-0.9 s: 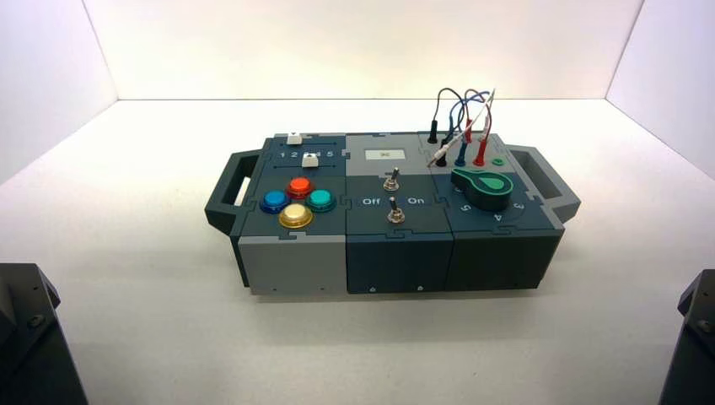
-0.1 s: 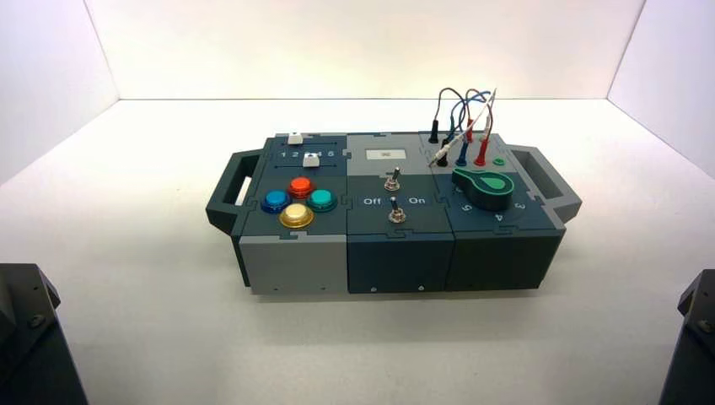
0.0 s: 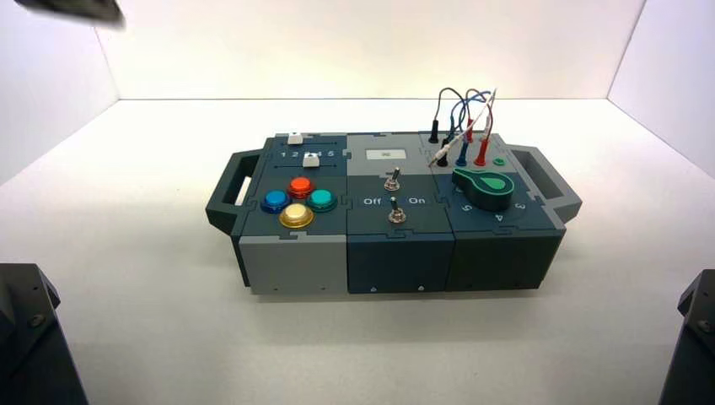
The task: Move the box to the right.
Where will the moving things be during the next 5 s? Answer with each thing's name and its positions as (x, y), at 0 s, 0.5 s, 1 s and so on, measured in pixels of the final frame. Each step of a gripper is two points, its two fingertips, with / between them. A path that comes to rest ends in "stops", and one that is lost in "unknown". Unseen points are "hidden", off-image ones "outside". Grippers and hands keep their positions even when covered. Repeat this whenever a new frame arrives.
control box with buttons and wires: (394, 208) (394, 208) (394, 208) (394, 208) (396, 208) (407, 208) (427, 210) (462, 213) (501, 217) (541, 222) (560, 224)
robot's left gripper: (85, 10)/(85, 10) (168, 134)/(168, 134) (206, 155)/(206, 155) (207, 180)/(207, 180) (221, 167)/(222, 167) (257, 167)/(257, 167) (279, 168)/(279, 168) (311, 180)/(311, 180) (347, 181)/(347, 181) (378, 188)/(378, 188) (397, 186)/(398, 187)

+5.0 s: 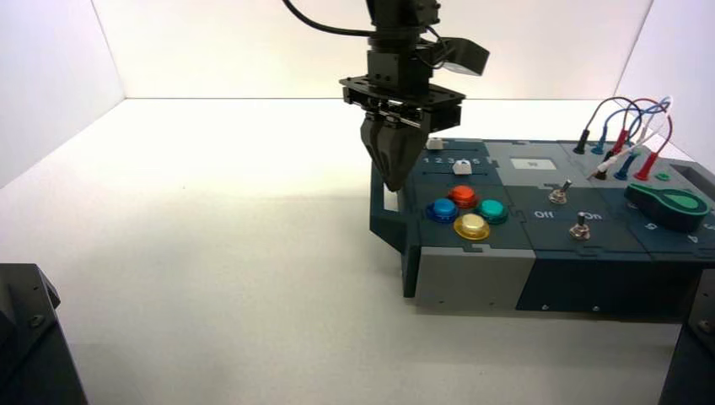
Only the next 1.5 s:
robot's left gripper: (397, 186)/(398, 187) (396, 182)/(397, 182) (372, 104)/(372, 104) unknown

